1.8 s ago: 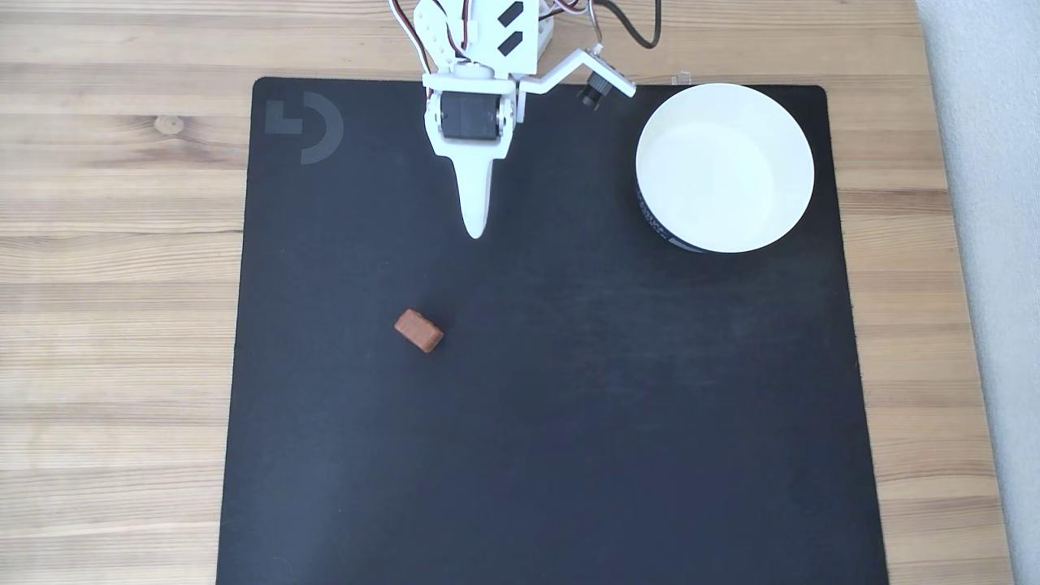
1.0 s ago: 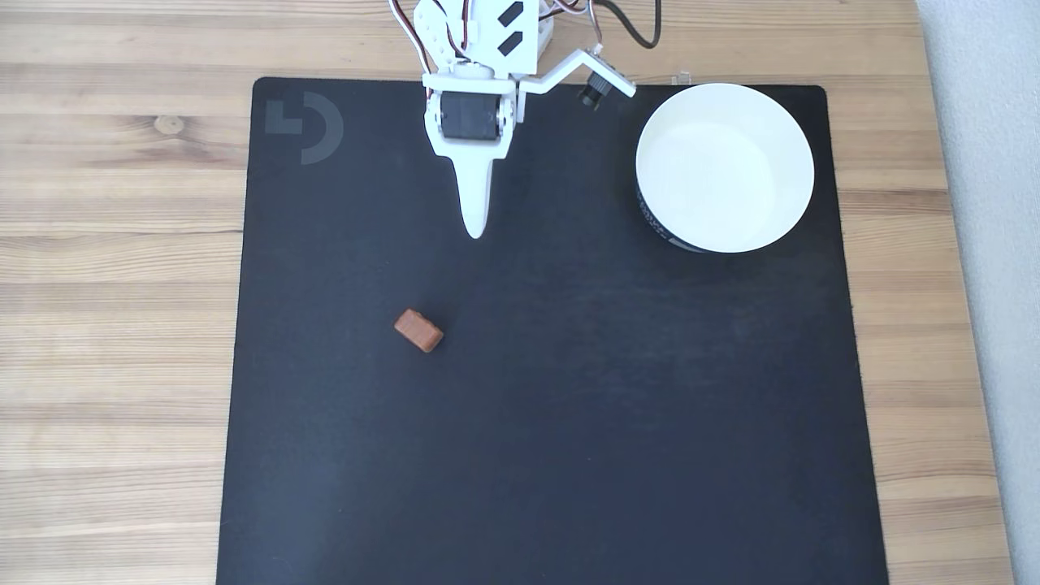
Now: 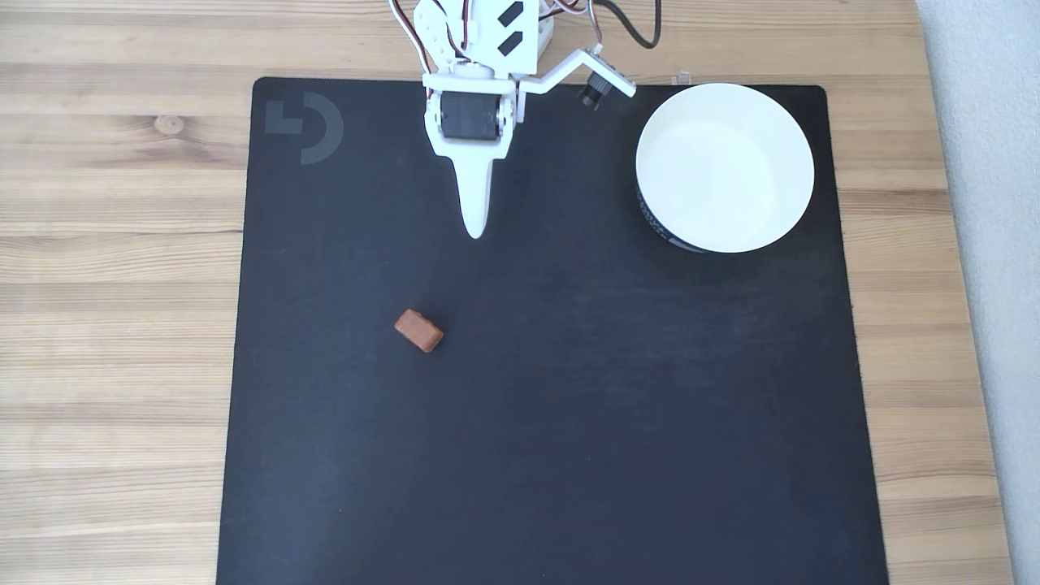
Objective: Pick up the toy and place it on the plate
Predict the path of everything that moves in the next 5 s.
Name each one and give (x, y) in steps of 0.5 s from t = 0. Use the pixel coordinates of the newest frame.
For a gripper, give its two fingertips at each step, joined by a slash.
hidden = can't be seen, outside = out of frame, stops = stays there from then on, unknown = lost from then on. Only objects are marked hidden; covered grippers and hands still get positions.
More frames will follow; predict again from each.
gripper: (476, 236)/(476, 236) (476, 236)/(476, 236) (476, 236)/(476, 236) (476, 236)/(476, 236) (476, 236)/(476, 236) (476, 236)/(476, 236) (476, 219)/(476, 219) (469, 271)/(469, 272) (389, 309)/(389, 309) (390, 320)/(389, 320) (403, 332)/(403, 332)

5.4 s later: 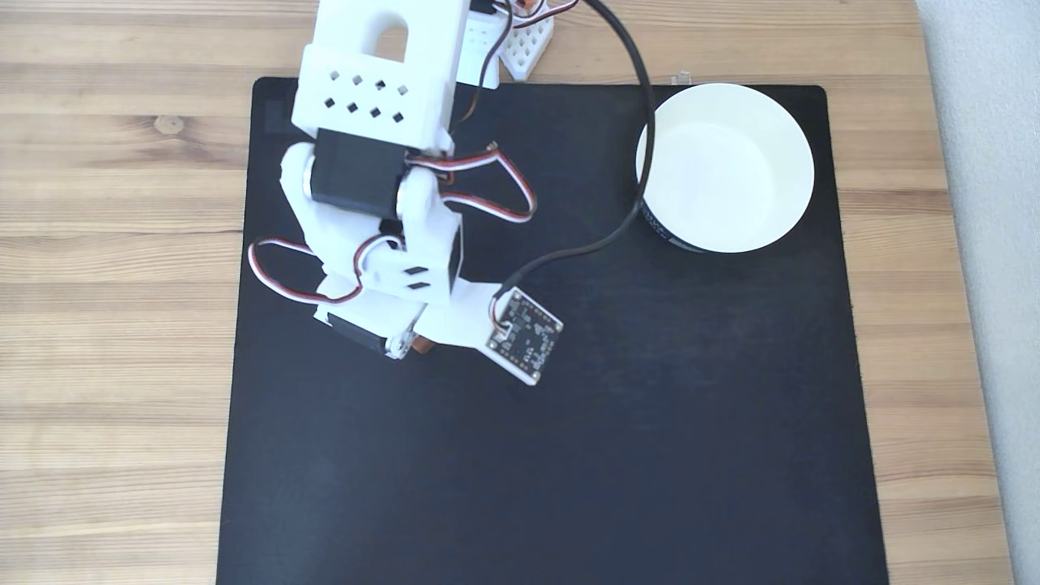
gripper: (412, 339)/(412, 340) (416, 336)/(416, 336) (426, 311)/(403, 338) (436, 309)/(400, 349) (440, 289)/(398, 320) (440, 288)/(399, 319) (443, 298)/(404, 328) (444, 308)/(406, 336) (440, 313)/(411, 334) (436, 317)/(430, 321) (437, 337)/(430, 342)

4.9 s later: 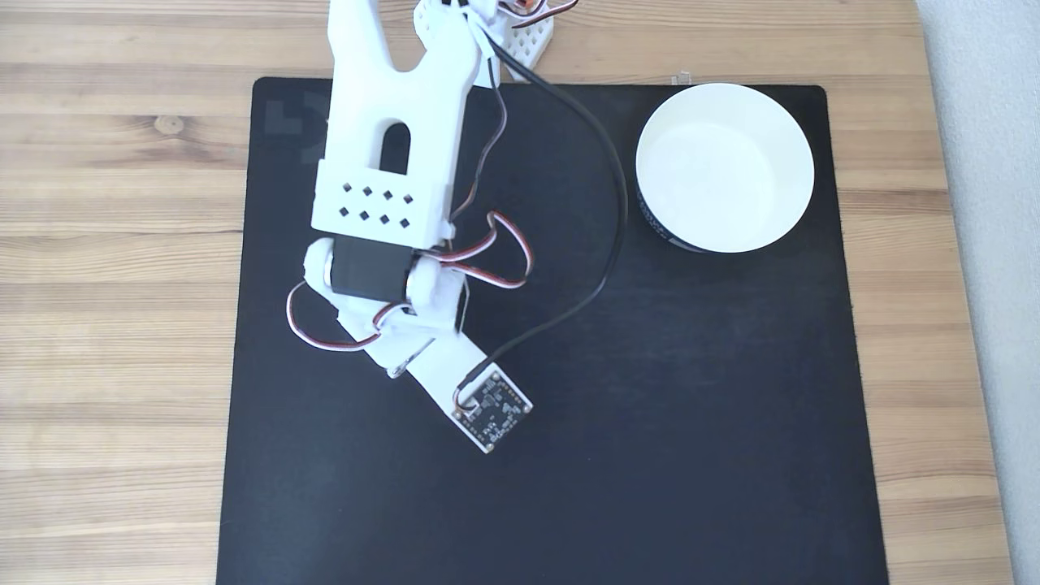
brown toy block: hidden (463, 362) (645, 268) (716, 158) (711, 113) (696, 156) (725, 219) stops
gripper: (435, 330)/(428, 335) (466, 365)/(459, 371) (645, 284)/(640, 291) (792, 135)/(790, 142) (696, 126)/(694, 132) (688, 137)/(685, 145) (689, 138)/(680, 160) (641, 195)/(641, 196) (517, 239)/(517, 239) (493, 248)/(493, 248) (488, 236)/(488, 236)

